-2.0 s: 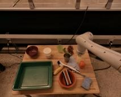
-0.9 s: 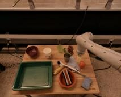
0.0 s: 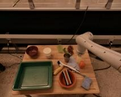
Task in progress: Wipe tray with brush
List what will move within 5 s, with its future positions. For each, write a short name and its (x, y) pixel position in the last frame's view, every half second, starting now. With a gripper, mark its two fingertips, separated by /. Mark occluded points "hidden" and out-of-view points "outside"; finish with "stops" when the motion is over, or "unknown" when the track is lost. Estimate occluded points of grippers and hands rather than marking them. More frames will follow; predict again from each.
white dish brush with black bristles: (68, 67) (68, 67) (68, 67) (68, 67) (68, 67) (68, 67) (68, 67) (68, 67) (68, 67) (69, 66) (70, 64)
robot's right gripper: (78, 54)/(78, 65) (77, 55)/(77, 66) (72, 60)/(72, 71) (72, 59)/(71, 70) (72, 58)/(71, 69) (71, 60)/(69, 71) (69, 61)/(67, 72) (68, 62)/(65, 73) (67, 64)/(66, 72) (67, 67)/(66, 68) (68, 64)/(68, 65)

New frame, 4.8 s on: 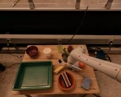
white dish brush with black bristles: (69, 65) (70, 62) (70, 59) (69, 57) (65, 60) (64, 62) (64, 63) (65, 62) (72, 59) (70, 60) (62, 63)
yellow toy corn: (59, 69) (61, 67) (62, 65) (61, 65) (58, 67) (57, 70) (57, 70) (57, 69) (63, 66) (62, 66) (56, 69)
robot's right gripper: (68, 65)/(67, 66) (68, 62)/(68, 63) (68, 60)/(68, 60) (67, 57)/(68, 58) (65, 61)/(65, 61) (62, 64)/(62, 65) (62, 64)/(62, 65) (62, 64)/(62, 65) (69, 60)/(70, 61) (71, 60)/(71, 61) (60, 64)/(61, 64)

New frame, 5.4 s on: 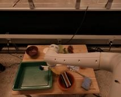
white dish brush with black bristles: (52, 66) (45, 69) (41, 72) (37, 74) (37, 74) (34, 73) (31, 72) (26, 76) (28, 79) (34, 77) (35, 75)
yellow toy corn: (55, 71) (58, 71) stops
robot's right gripper: (51, 67)/(52, 68) (44, 70)/(45, 71) (40, 73)/(41, 73) (37, 75)/(38, 76) (37, 75)/(37, 76) (34, 75)/(35, 75) (31, 74)/(31, 75) (24, 77)/(24, 78) (26, 82)/(26, 83) (36, 78)/(36, 79) (38, 76)/(38, 77)

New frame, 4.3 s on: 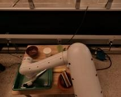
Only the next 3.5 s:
white dish brush with black bristles: (34, 78) (35, 76) (36, 73) (27, 73) (26, 78) (33, 77) (37, 75) (38, 74)
robot's right gripper: (32, 81)/(33, 81) (38, 76)/(38, 77) (37, 76)/(37, 76) (25, 75)/(26, 75) (23, 82)/(23, 82) (30, 81)/(31, 81) (36, 76)/(36, 77) (34, 75)/(37, 79)

